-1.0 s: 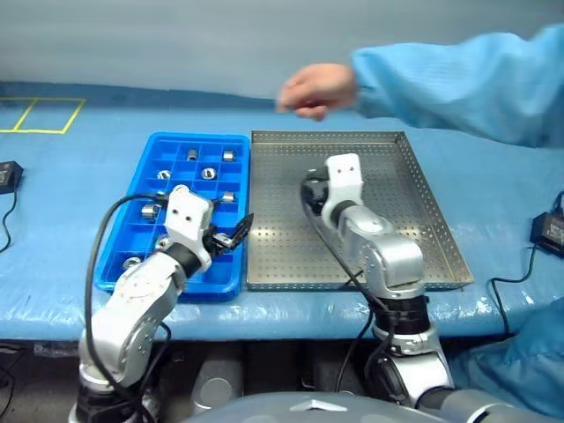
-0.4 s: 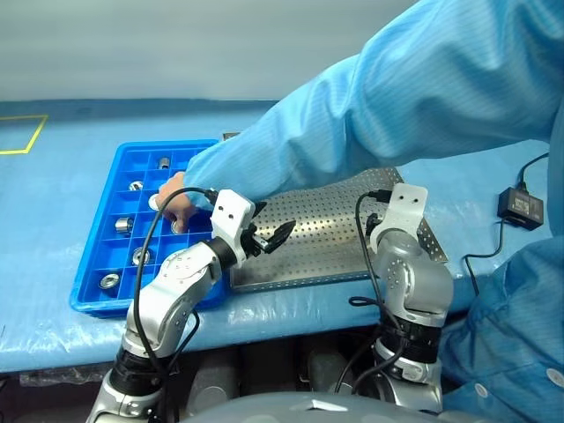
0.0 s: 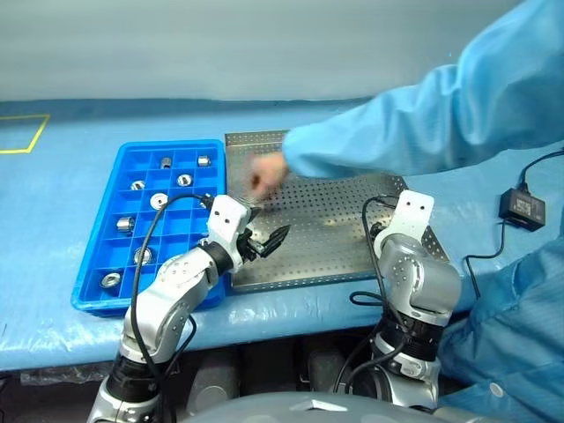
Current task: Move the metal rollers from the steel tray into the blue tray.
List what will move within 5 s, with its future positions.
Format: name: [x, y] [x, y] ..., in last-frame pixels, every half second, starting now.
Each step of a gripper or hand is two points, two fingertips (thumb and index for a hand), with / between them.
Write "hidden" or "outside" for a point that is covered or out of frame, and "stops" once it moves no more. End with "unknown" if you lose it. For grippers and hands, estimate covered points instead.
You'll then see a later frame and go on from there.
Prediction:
metal roller: [254, 194] [277, 221] hidden hidden [299, 225] [295, 222] [291, 218] [287, 216] [257, 201] [204, 210] [207, 211]
metal roller: hidden hidden [249, 203] [213, 236] [196, 267] [192, 271] [187, 275] [182, 278] hidden [193, 270] [192, 268]
left gripper: [290, 226]/[262, 208] [285, 224]/[256, 207] [216, 221]/[179, 209] [183, 225]/[143, 217] [165, 229]/[122, 226] [193, 227]/[154, 221] [221, 225]/[186, 216] [241, 225]/[210, 212] [223, 234]/[190, 223] [209, 242]/[168, 237] [214, 242]/[176, 234]
right gripper: [371, 232]/[404, 211] [374, 234]/[405, 214] [234, 204]/[246, 195] [197, 227]/[214, 208] [180, 243]/[204, 214] [215, 234]/[237, 211] [250, 224]/[270, 208] [279, 217]/[295, 207] [243, 201]/[258, 189] [192, 210]/[204, 200] [205, 212]/[217, 201]
human hand: [256, 197]/[248, 189] [397, 160]/[399, 168] [529, 293]/[535, 281] [542, 314]/[549, 299] [554, 332]/[561, 314] [546, 322]/[554, 306] [538, 311]/[546, 297] [530, 302]/[538, 291] [530, 300]/[545, 292] outside outside

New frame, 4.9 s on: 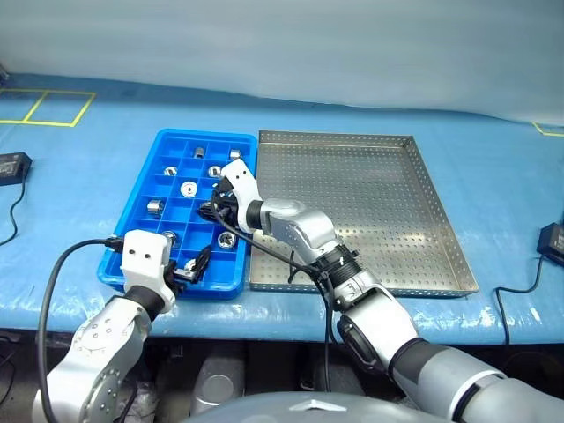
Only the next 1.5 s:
metal roller: [193, 267] [187, 272] [181, 276] [178, 279]
left gripper: [211, 245]/[172, 238] [228, 230]/[190, 220] [245, 216]/[209, 203] [255, 210]/[220, 193]
right gripper: [197, 211]/[208, 202] [235, 213]/[251, 198] [273, 214]/[295, 194] [296, 216]/[321, 191]

